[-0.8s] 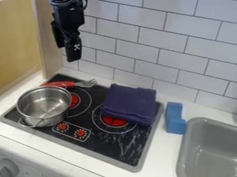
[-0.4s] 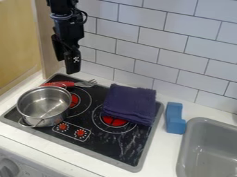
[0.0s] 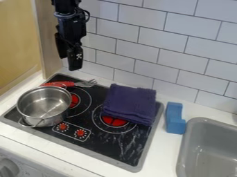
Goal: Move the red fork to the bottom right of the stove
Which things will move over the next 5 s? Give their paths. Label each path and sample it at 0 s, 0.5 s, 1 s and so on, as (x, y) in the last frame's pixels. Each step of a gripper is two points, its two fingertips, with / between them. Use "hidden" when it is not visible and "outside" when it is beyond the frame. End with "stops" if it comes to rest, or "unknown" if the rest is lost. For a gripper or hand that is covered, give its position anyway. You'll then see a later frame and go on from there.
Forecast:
red-handled fork: (69, 84) (69, 84) (69, 84) (69, 84) (67, 82) (66, 81) (67, 82) (77, 72) (96, 58) (107, 68) (110, 90)
black robot gripper: (76, 69)/(64, 57) (78, 75)/(66, 64) (73, 83)/(63, 71) (66, 87)/(56, 76) (61, 89)/(52, 80) (60, 88)/(55, 81) (61, 86)/(57, 81) (70, 77)/(67, 72) (88, 65)/(86, 60) (97, 74)/(96, 68) (98, 95)/(100, 89)

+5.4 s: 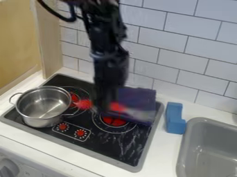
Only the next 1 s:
red-handled fork: (112, 109) (125, 128) (127, 138)
black robot gripper: (99, 113)/(103, 105) (108, 135)/(113, 126) (113, 146)/(116, 136)

